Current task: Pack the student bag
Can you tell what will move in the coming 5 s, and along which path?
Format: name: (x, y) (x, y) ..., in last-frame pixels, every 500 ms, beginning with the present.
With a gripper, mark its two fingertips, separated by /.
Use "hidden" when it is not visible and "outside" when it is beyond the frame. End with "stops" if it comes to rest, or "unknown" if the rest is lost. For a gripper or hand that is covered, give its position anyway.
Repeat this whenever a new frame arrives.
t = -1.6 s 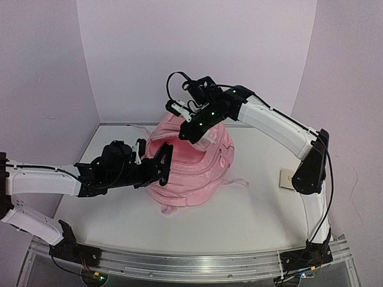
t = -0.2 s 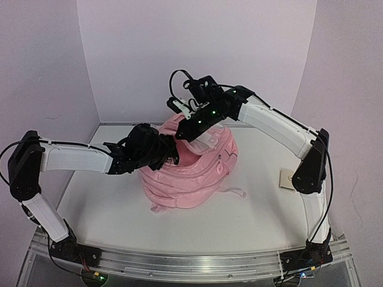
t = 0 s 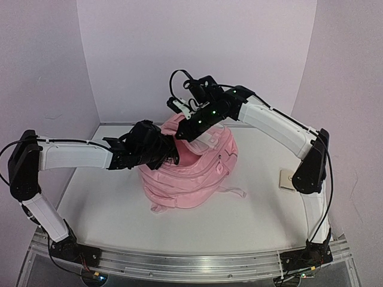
pink backpack: (188, 163) (190, 162) (192, 161) (193, 160) (193, 160) (193, 160) (194, 161) (198, 161) (203, 162) stops
slim black case: (173, 151) (178, 150) (181, 149) (180, 151) (182, 150) (186, 152) hidden hidden hidden hidden hidden
left gripper: (175, 145)/(174, 161) (180, 145)/(180, 158) (183, 147)/(183, 158) (183, 151)/(181, 162) (180, 152)/(177, 162) (190, 153)/(187, 158) (168, 149)/(164, 155) (164, 153)/(161, 157) (160, 156)/(158, 159) (165, 160)/(163, 162) (169, 150)/(167, 153)
right gripper: (175, 136)/(178, 139) (176, 137)/(179, 139) (177, 137)/(180, 139) (178, 137)/(181, 139) (178, 137)/(181, 139) (179, 138)/(183, 141) (180, 149)/(191, 162) (192, 157)/(199, 165) (204, 165)/(207, 167) stops

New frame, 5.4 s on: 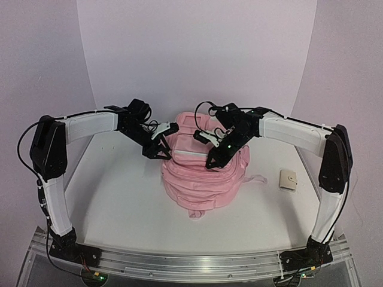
left gripper: (171, 157)/(169, 159) (171, 159)/(169, 161) (171, 161)/(169, 163) (171, 163)/(170, 166) (172, 167)/(171, 169) (180, 172)/(178, 174) (193, 178)/(191, 180) (198, 177)/(196, 180) (202, 177)/(200, 179) stops
right gripper: (206, 166)/(209, 168) (206, 167)/(209, 169) (206, 167)/(209, 169) (206, 168)/(209, 169) (205, 169)/(208, 170) (205, 171)/(208, 173) (203, 172)/(206, 174) (200, 166)/(203, 168) (197, 160)/(199, 163) (210, 162)/(212, 164) (222, 163)/(224, 165)

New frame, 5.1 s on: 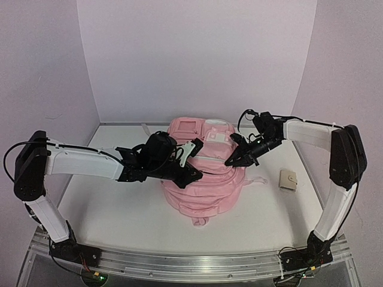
pink backpack: (203, 167) (201, 166) (200, 164) (199, 163) (198, 162) stops
left gripper: (203, 175)/(202, 177) (216, 173)/(214, 175) (220, 170)/(218, 172) (219, 169)/(218, 171) (224, 168)/(223, 171) (230, 166)/(230, 169) (204, 153)/(202, 156) (185, 146)/(182, 149) (184, 154)/(182, 157) (189, 168)/(186, 171) (195, 184)/(192, 188)
right gripper: (225, 163)/(227, 166) (222, 160)/(224, 163) (221, 157)/(222, 160) (219, 157)/(221, 159) (217, 155)/(222, 159) (217, 153)/(225, 160) (220, 165)/(225, 169) (222, 173)/(224, 175) (219, 172)/(222, 175) stops

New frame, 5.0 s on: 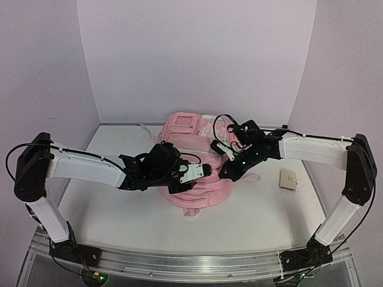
pink backpack: (196, 161) (196, 161) (196, 161) (194, 163) (192, 166) (190, 167) (189, 168) (188, 167) (185, 164) (193, 163) (194, 163)
left gripper: (195, 184)/(192, 188) (199, 183)/(197, 188) (203, 183)/(202, 188) (198, 184)/(196, 189) (192, 186)/(190, 190) (182, 184)/(181, 189) (171, 175)/(170, 180) (161, 164)/(161, 169) (149, 153)/(151, 159) (160, 125)/(162, 130) (150, 133)/(150, 136)
right gripper: (218, 175)/(221, 178) (219, 175)/(221, 178) (220, 175)/(222, 177) (218, 172)/(221, 175) (217, 169)/(219, 172) (220, 150)/(221, 153) (217, 128)/(219, 130) (213, 132)/(215, 134) (219, 148)/(221, 150) (211, 175)/(213, 177) (225, 131)/(227, 134)

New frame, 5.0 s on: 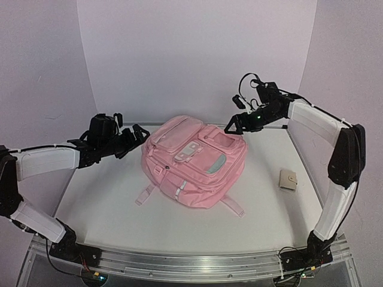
pink backpack: (193, 163) (205, 168) (214, 172) (212, 173) (209, 174) (207, 175) (206, 175) (205, 174) stops
left gripper: (148, 132)/(149, 135) (171, 150)/(171, 152) (192, 164)/(191, 167) (204, 166)/(200, 173) (216, 168)/(209, 178) (225, 170)/(215, 183) (217, 166)/(207, 179) (201, 156)/(194, 167) (186, 148)/(182, 157) (189, 148)/(186, 157) (193, 145)/(191, 151)
right gripper: (224, 130)/(226, 133) (231, 142)/(233, 144) (237, 153)/(239, 155) (239, 158)/(245, 160) (242, 163)/(250, 166) (243, 168)/(254, 171) (242, 170)/(254, 173) (244, 171)/(252, 173) (247, 168)/(249, 170) (250, 153)/(252, 155) (243, 93)/(256, 106)

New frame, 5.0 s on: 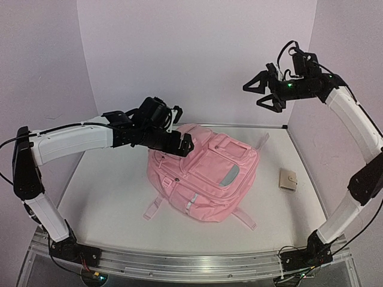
beige wallet: (288, 180) (288, 180) (288, 180) (288, 180) (288, 180) (286, 173) (277, 136) (261, 142) (245, 147) (230, 152) (229, 153)
left gripper: (193, 145)/(191, 151) (195, 143)/(192, 149) (189, 141)/(186, 146) (186, 139)/(183, 143) (186, 138)/(184, 142) (185, 137)/(183, 141) (190, 131)/(189, 135) (201, 133)/(199, 137) (211, 136)/(209, 140) (220, 138)/(219, 142) (223, 144)/(221, 147)
right gripper: (243, 88)/(257, 103) (250, 88)/(264, 106) (274, 155)/(295, 159) (292, 183)/(303, 189) (288, 185)/(295, 190) (290, 177)/(293, 179) (281, 141)/(283, 143) (269, 147)/(271, 149) (256, 152)/(259, 155) (245, 158)/(247, 161) (243, 157)/(246, 160)

